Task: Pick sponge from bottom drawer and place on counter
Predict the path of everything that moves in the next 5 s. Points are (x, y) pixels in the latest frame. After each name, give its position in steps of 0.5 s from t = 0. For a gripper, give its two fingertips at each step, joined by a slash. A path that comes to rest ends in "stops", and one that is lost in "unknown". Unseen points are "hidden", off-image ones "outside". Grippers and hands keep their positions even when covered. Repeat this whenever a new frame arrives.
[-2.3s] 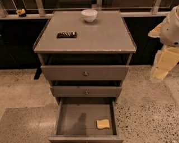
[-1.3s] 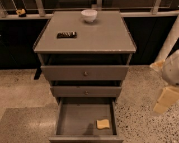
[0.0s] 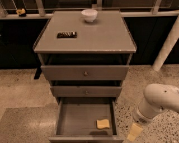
robot gripper: (128, 140)/(135, 113) (126, 141)/(132, 115) (125, 142)/(130, 119) (122, 142)/(127, 123) (113, 142)/(119, 124) (113, 142)/(118, 126) (111, 142)/(116, 123) (107, 137)/(111, 116) (106, 135)/(109, 114) (105, 134)/(109, 114) (104, 132)/(107, 113)

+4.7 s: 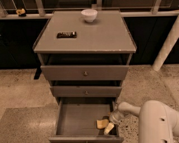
yellow sponge: (103, 124) (103, 124) (103, 124) (103, 124) (103, 124) (103, 124) (103, 125) (103, 123) (103, 123) (102, 118) (102, 107)
robot gripper: (105, 134)/(109, 114) (104, 132)/(107, 113) (103, 131)/(106, 113) (104, 133)/(107, 115) (104, 134)/(107, 117) (103, 134)/(106, 118) (103, 131)/(106, 119) (104, 128)/(106, 119) (104, 128)/(106, 119) (104, 123)/(106, 113) (104, 111)/(105, 102)

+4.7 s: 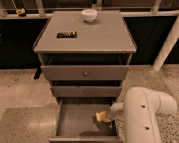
yellow sponge: (102, 116) (101, 102) (100, 93) (107, 97) (111, 98) (112, 98) (112, 95) (111, 91) hidden hidden hidden
robot gripper: (104, 121)/(105, 112) (104, 106)/(105, 97) (103, 98)/(104, 88) (109, 103)/(112, 91) (112, 105)/(116, 92) (114, 105)/(118, 92) (114, 102)/(118, 88) (114, 99)/(117, 84) (112, 96)/(115, 81) (110, 91)/(111, 77) (109, 87)/(109, 73)

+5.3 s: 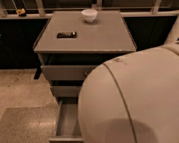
yellow sponge: hidden hidden hidden hidden (134, 67) (143, 62) (141, 58) (136, 45) (136, 40) (144, 41) (168, 47)
robot gripper: (110, 84)/(108, 70) (111, 78)/(106, 65) (108, 74)/(101, 61) (120, 73)/(114, 59) (140, 70)/(136, 56) (149, 65)/(144, 51) (147, 61)/(142, 47) (143, 48)/(136, 33) (143, 42)/(136, 27) (151, 44)/(144, 29) (176, 50)/(169, 34)

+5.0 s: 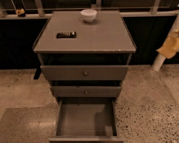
yellow sponge: (168, 47) (178, 52) (178, 51) (178, 46) (178, 45) hidden (178, 50) (166, 54) (170, 59) (178, 64) (176, 64)
robot gripper: (176, 50)/(169, 34) outside outside outside outside outside outside (168, 58)/(159, 44) (176, 60)/(166, 47) outside (178, 65)/(172, 51)

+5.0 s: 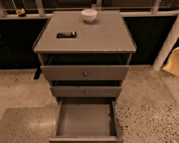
yellow sponge: (176, 64) (156, 56) (153, 54) (158, 54) (169, 54) (177, 57) (172, 54) (147, 48) (145, 46) (155, 47) (165, 48)
robot gripper: (178, 65)/(172, 51) (162, 57)/(151, 44) (159, 55)/(147, 42) (164, 55)/(153, 42) (176, 56)/(165, 42) outside (178, 56)/(168, 42) (154, 48)/(141, 35) (152, 47)/(140, 34) (161, 48)/(150, 35) (171, 49)/(161, 35)

